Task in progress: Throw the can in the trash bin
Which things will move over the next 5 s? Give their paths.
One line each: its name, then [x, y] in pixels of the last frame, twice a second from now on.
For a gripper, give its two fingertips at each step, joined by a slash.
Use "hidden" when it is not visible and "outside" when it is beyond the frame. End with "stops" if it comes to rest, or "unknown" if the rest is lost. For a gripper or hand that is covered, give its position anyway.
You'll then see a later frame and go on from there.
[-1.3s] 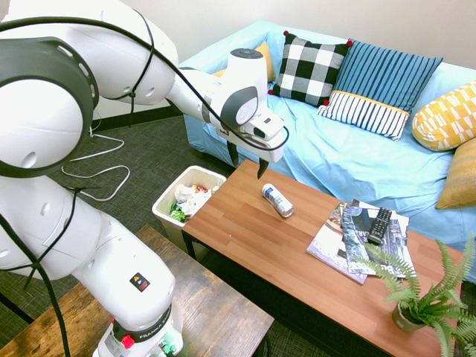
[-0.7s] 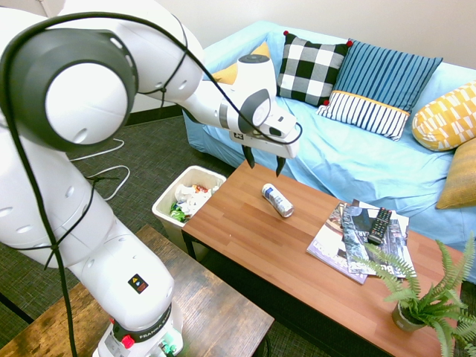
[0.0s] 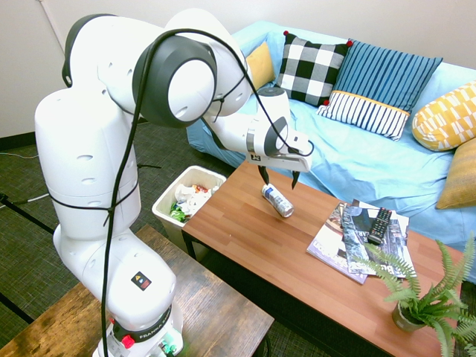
silver and blue can: [277, 200] [277, 200] [277, 200] [277, 202] [278, 202] [279, 203] [278, 198] [258, 178] [218, 175] [205, 177] [203, 178]
gripper: [293, 186]/[270, 182] [290, 187]/[268, 187] [287, 197]/[266, 199] [289, 202]/[268, 205] [292, 201]/[272, 203] [290, 202]/[273, 203] [288, 201]/[278, 201] [257, 175]/[251, 175] [217, 175]/[211, 176] [206, 177]/[200, 179] [205, 177]/[199, 179]

